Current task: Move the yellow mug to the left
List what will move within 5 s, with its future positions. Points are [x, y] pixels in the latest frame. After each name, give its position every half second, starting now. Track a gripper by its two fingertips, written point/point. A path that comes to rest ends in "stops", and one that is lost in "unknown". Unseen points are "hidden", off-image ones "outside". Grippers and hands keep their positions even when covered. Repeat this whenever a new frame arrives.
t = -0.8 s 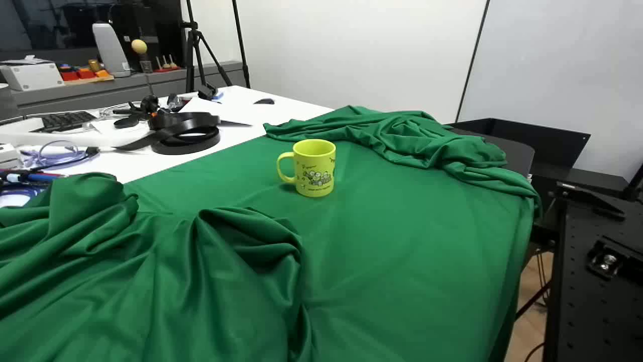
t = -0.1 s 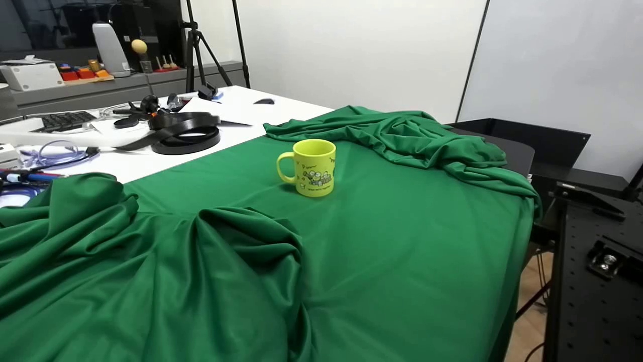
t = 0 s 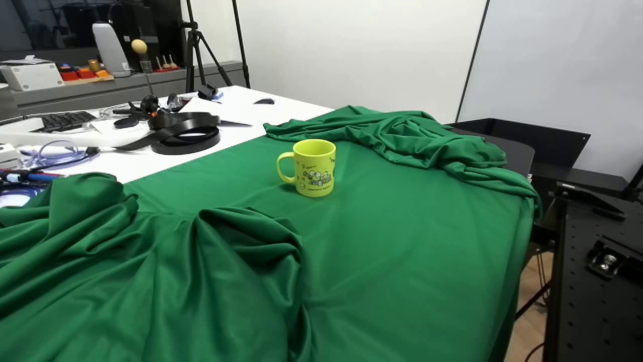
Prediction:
gripper: outside outside [383, 8]/[348, 10] [360, 52]/[327, 58] [362, 60]/[330, 70] [356, 91]/[324, 105] [347, 102]/[312, 115] [352, 118]/[316, 130] [348, 130]/[314, 143] [342, 133]/[308, 145] [331, 148]/[309, 157]

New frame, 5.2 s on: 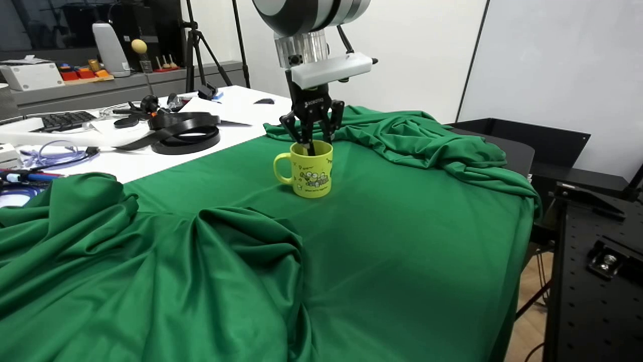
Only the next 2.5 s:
yellow mug: [308, 169] [301, 167] [285, 171] [270, 175] [261, 182] [259, 184]
gripper: [327, 151]/[311, 157] [321, 152]/[317, 154] [312, 152]/[308, 154] [289, 157]/[285, 159] [283, 165]/[271, 169] [289, 150]/[257, 161]

